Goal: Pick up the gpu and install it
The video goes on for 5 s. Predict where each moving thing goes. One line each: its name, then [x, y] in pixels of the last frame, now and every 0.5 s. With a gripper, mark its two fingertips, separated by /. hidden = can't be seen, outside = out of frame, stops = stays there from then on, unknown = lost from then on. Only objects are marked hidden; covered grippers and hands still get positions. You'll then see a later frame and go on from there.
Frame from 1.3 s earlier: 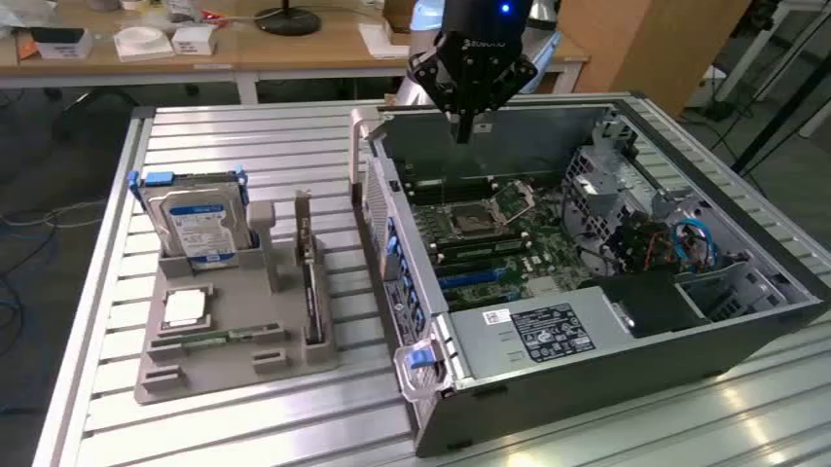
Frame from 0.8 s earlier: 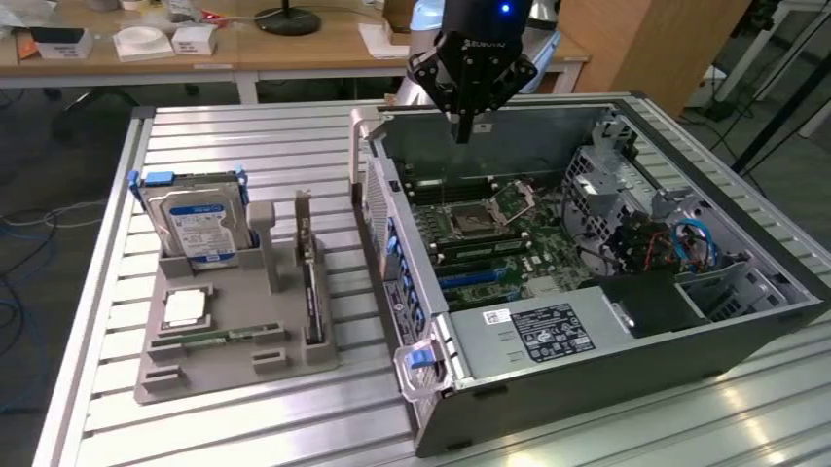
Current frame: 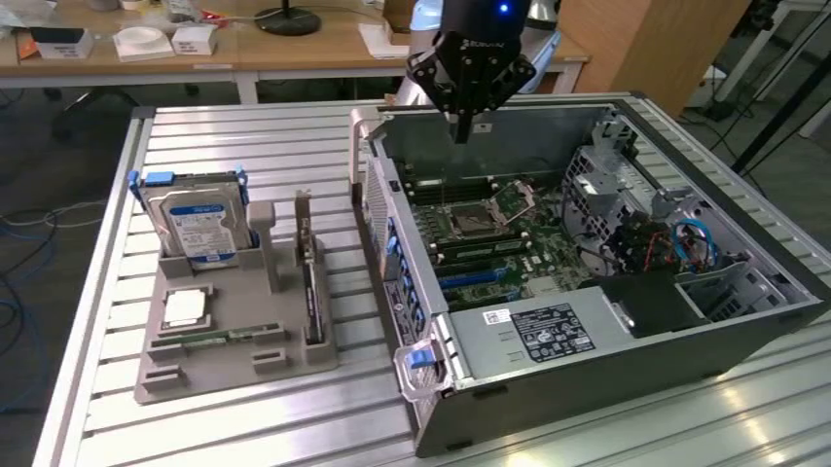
gripper: [457, 140]/[456, 140] [447, 141]/[446, 141] [427, 143]/[427, 143] [407, 146]/[407, 146] [390, 149]/[383, 149] [378, 152]/[353, 153] [362, 159]/[327, 161] [353, 173]/[317, 175] [356, 194]/[319, 196] [341, 206]/[304, 209] [330, 215]/[293, 218]

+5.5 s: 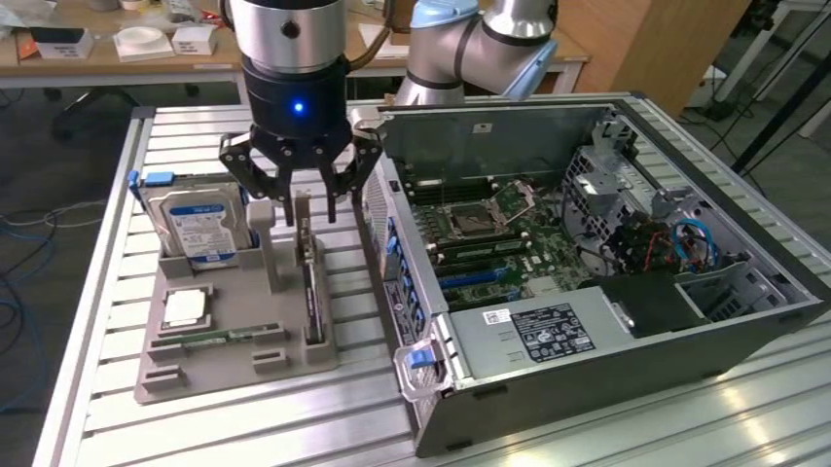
gripper: [330, 220]/[293, 222] [330, 220]/[293, 222] [330, 220]/[293, 223] [330, 220]/[293, 223] [329, 224]/[293, 227] [331, 238]/[294, 242] [332, 250]/[296, 253] [334, 256]/[298, 257] [328, 262]/[292, 264] [328, 267]/[292, 269] [327, 272]/[293, 274]

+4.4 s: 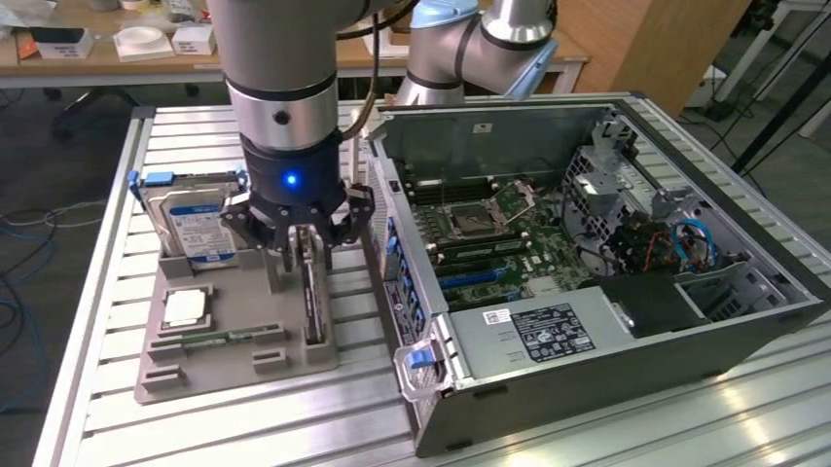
gripper: [327, 266]/[292, 268] [328, 271]/[293, 273] [328, 275]/[293, 279] [327, 278]/[293, 282] [327, 282]/[294, 286] [324, 283]/[291, 287] [318, 288]/[286, 292] [324, 291]/[292, 294] [328, 290]/[296, 294] [322, 291]/[303, 294] [323, 291]/[305, 293]

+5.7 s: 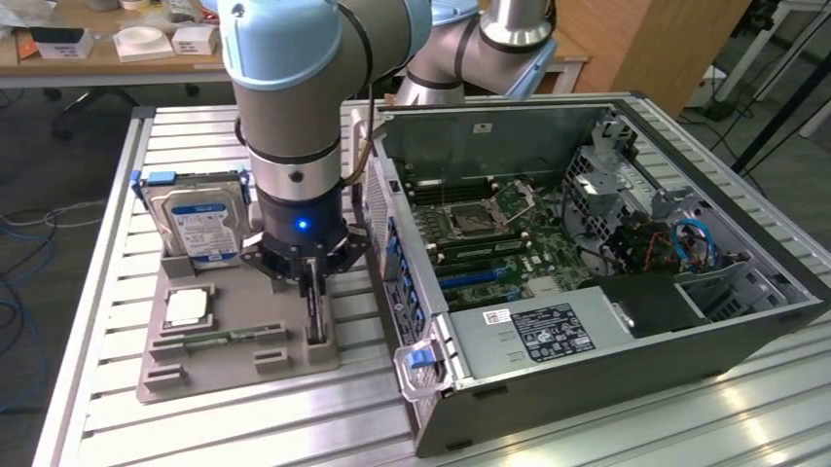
graphics card: [312, 279] [312, 275] [312, 270] [309, 257] [307, 244] [306, 229] [305, 215] [303, 201] [301, 180] [300, 166] [327, 160]
gripper: [321, 292]/[307, 293] [321, 290]/[307, 292] [320, 279]/[305, 281] [319, 267]/[303, 269] [317, 254]/[302, 256] [316, 240]/[300, 242] [314, 226]/[297, 227] [313, 210]/[295, 211] [312, 192]/[293, 193] [310, 175]/[291, 176] [331, 169]/[312, 170]

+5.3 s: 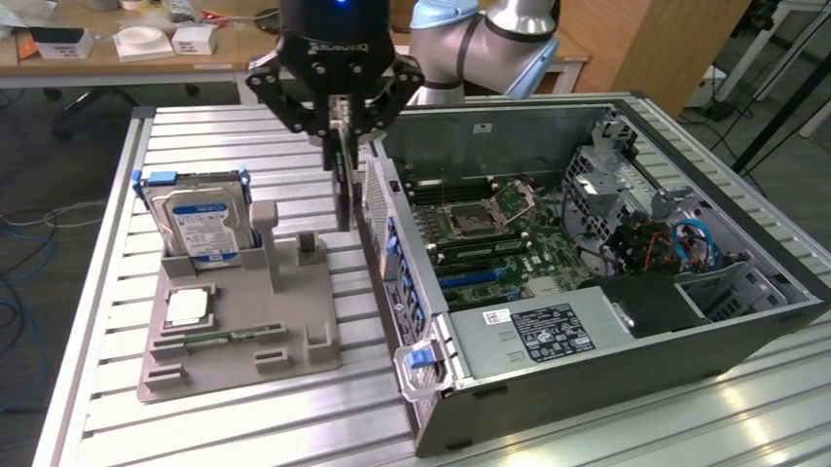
graphics card: [343, 157] [370, 155] [389, 153] [412, 152] [434, 152] [451, 150] [468, 149] [485, 148] [503, 147] [520, 145] [536, 142]
gripper: [345, 167]/[327, 168] [369, 165]/[351, 165] [393, 162]/[375, 163] [415, 160]/[398, 161] [437, 158]/[420, 158] [457, 155]/[441, 156] [472, 154]/[457, 154] [487, 153]/[471, 153] [504, 151]/[490, 151] [522, 151]/[508, 150] [540, 150]/[526, 149]

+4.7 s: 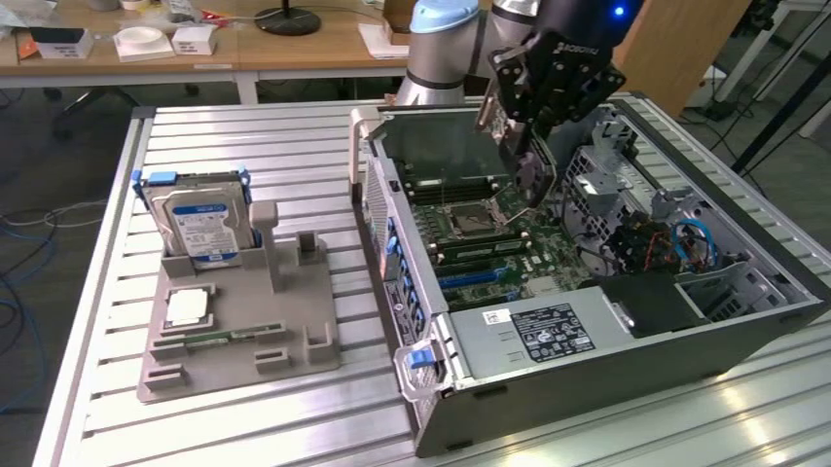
graphics card: [525, 144] [544, 141] [545, 141] [545, 141] [544, 141] [541, 141] [539, 141] [537, 142] [535, 142] [532, 143] [529, 149]
gripper: [530, 150]/[515, 150] [547, 149]/[533, 149] [550, 149]/[537, 149] [550, 149]/[537, 149] [550, 149]/[537, 149] [550, 149]/[537, 150] [549, 150]/[537, 151] [549, 150]/[538, 153] [549, 151]/[539, 154] [548, 152]/[539, 156] [546, 160]/[538, 164]

